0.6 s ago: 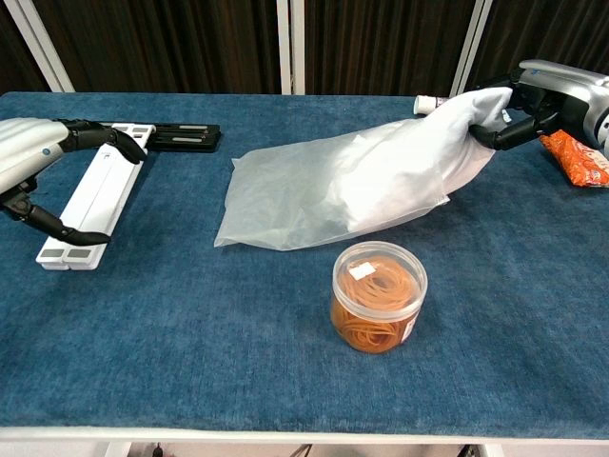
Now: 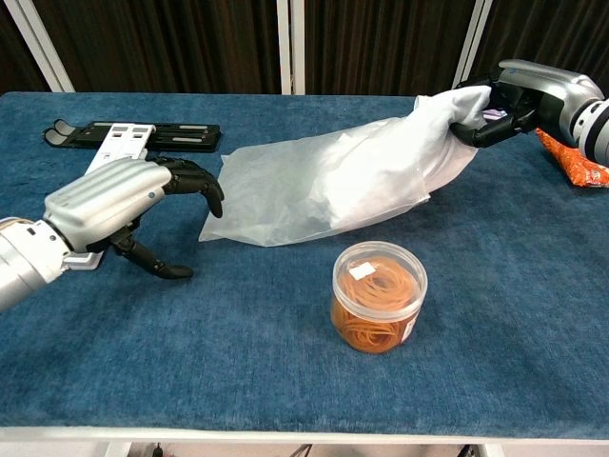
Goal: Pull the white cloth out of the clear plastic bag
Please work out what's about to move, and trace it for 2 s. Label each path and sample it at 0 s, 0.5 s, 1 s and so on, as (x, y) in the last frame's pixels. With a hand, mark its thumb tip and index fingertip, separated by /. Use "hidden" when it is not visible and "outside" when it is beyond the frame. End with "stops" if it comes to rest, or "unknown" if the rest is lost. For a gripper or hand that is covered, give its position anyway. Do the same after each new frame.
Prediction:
clear plastic bag: (314, 183) (310, 181) (307, 178) (275, 180) (223, 179)
white cloth: (397, 160) (393, 161) (393, 160) (406, 166) (456, 177)
left robot hand: (192, 273)/(219, 215) (209, 248)/(224, 204) (207, 228)/(209, 208) (164, 207)/(158, 196) (101, 193)/(93, 183)
right robot hand: (451, 127)/(459, 103) (447, 129)/(455, 104) (446, 130)/(455, 105) (462, 136)/(470, 109) (524, 144)/(523, 116)

